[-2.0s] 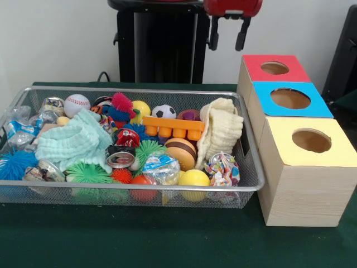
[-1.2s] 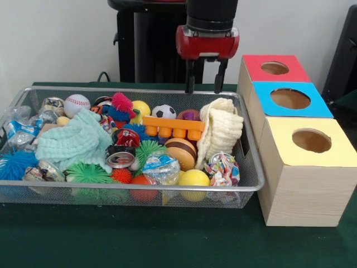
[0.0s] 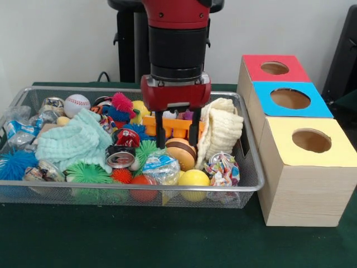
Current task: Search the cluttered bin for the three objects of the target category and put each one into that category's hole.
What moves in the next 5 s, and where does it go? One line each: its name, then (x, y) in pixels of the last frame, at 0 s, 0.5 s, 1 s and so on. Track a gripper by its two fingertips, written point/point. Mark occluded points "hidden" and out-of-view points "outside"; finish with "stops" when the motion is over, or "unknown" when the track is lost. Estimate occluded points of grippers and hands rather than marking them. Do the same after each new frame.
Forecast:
gripper: (188, 144)/(165, 146) (171, 159)/(147, 162) (171, 164)/(149, 167) (175, 162)/(153, 165) (187, 159)/(165, 163) (198, 158)/(178, 163) (210, 156)/(192, 161) (196, 155)/(178, 159) (179, 156)/(160, 159) (168, 162)/(150, 164) (165, 163)/(147, 165)

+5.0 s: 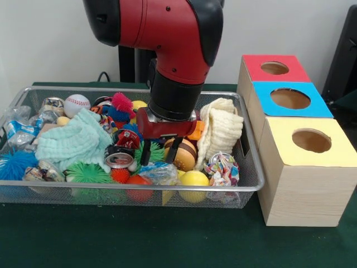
crushed clear plastic bottle: (160, 173) (161, 174) (164, 175) (168, 175) stops
yellow tennis ball: (194, 186) (194, 186) (197, 186) (200, 186) stops
gripper: (165, 163)/(147, 165) (166, 165)/(147, 167) (169, 165)/(149, 168) (175, 164)/(155, 168) (180, 160)/(160, 163) (185, 157)/(164, 160) (186, 161)/(164, 164) (192, 169)/(172, 173) (196, 171)/(176, 175) stops

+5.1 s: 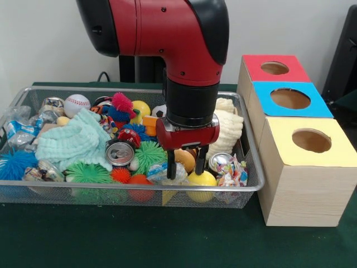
crushed clear plastic bottle: (168, 174) (166, 173) (165, 173) (165, 173) (166, 173) (162, 172) (162, 159) (184, 131) (212, 151) (217, 163) (217, 163)
gripper: (194, 174)/(174, 178) (192, 178)/(172, 182) (190, 179)/(170, 182) (187, 181)/(166, 184) (180, 187)/(160, 190) (162, 189)/(150, 191) (161, 182)/(153, 183) (183, 129)/(179, 129) (234, 85)/(234, 85) (277, 75)/(277, 75) (279, 77)/(279, 77)

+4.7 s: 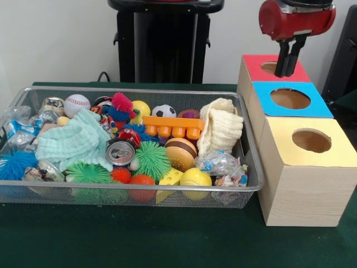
crushed clear plastic bottle: (217, 163) (217, 163) (217, 163) (217, 163) (217, 163) (217, 163) (217, 163) (217, 163) (217, 163) (215, 163) (210, 163)
gripper: (283, 75)/(283, 75) (273, 82)/(273, 82) (243, 97)/(243, 97) (214, 113)/(214, 113) (212, 148)/(202, 149) (232, 153)/(209, 160) (192, 145)/(173, 156) (194, 139)/(181, 153) (241, 140)/(232, 155) (252, 152)/(245, 167) (246, 157)/(239, 172)

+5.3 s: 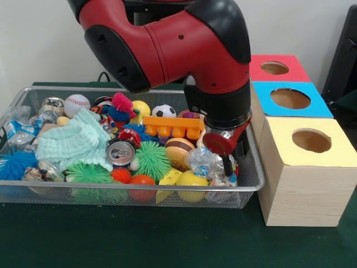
gripper: (242, 158)/(235, 173) (237, 159)/(230, 174) (246, 157)/(238, 171) (250, 159)/(242, 174) (241, 164)/(234, 179) (232, 166)/(224, 180) (230, 169)/(223, 183) (230, 170)/(223, 185) (229, 172)/(224, 182) (233, 173)/(233, 173) (242, 160)/(242, 160)

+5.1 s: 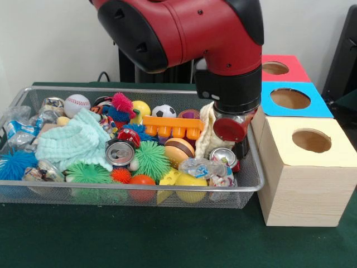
crushed clear plastic bottle: (202, 168) (202, 168) (202, 168) (202, 168) (200, 168) (200, 168) (200, 167) (202, 161) (205, 155) (207, 152) (213, 138)
gripper: (243, 158)/(243, 158) (245, 150)/(243, 156) (239, 149)/(234, 163) (226, 156)/(220, 170) (215, 164)/(207, 178) (212, 169)/(206, 183) (215, 169)/(211, 184) (211, 161)/(207, 176) (199, 152)/(197, 159) (199, 151)/(198, 154) (205, 132)/(204, 135)

